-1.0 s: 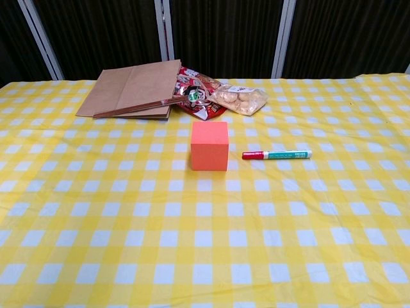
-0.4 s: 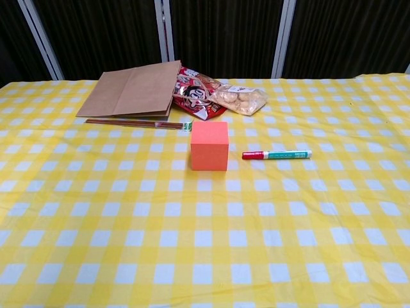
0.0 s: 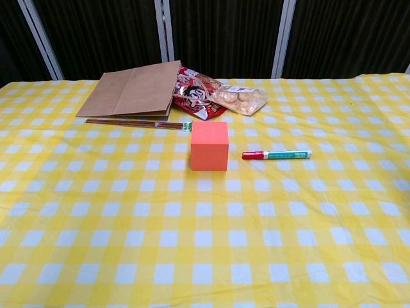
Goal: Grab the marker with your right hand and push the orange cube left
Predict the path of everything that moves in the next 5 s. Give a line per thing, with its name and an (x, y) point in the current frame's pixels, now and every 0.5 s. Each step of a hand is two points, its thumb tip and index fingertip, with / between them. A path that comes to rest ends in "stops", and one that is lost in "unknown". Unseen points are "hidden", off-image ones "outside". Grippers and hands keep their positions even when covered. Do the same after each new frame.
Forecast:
orange cube: (209, 146) (209, 146) (209, 146) (209, 146) (209, 146) (209, 146) (209, 146) (209, 146) (209, 146) (181, 150) (181, 146)
teal marker with red cap: (277, 155) (277, 155) (277, 155) (277, 155) (277, 155) (274, 156) (275, 139) (283, 134) (269, 142) (233, 151) (249, 146)
robot hand: outside (352, 135)/(335, 103) (311, 153)/(300, 128) (303, 158)/(294, 136) (297, 165)/(291, 145) (292, 164)/(289, 152) (291, 145)/(291, 135) (299, 139)/(299, 129) (286, 148)/(284, 138) (251, 155)/(249, 145) (266, 150)/(265, 141)

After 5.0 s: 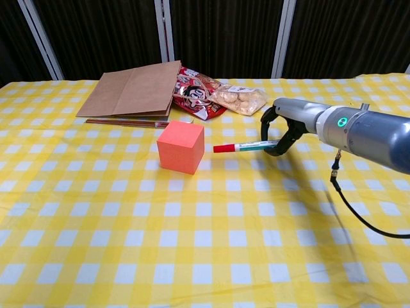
orange cube: (181, 146) (181, 146) (176, 148) (149, 154) (135, 159) (138, 160) (132, 161) (118, 162) (112, 161) stops
teal marker with red cap: (249, 146) (259, 137) (235, 140) (205, 146) (201, 150) (217, 150) (200, 154) (166, 163) (167, 163) (238, 146) (313, 148)
robot hand: (266, 150)/(265, 141) (276, 141)/(275, 132) (252, 145)/(251, 135) (224, 150)/(224, 141) (220, 156)/(220, 146) (234, 155)/(235, 145) (218, 159)/(219, 149) (187, 166)/(187, 156) (187, 166)/(188, 155) (255, 148)/(254, 138) (335, 149)/(332, 136)

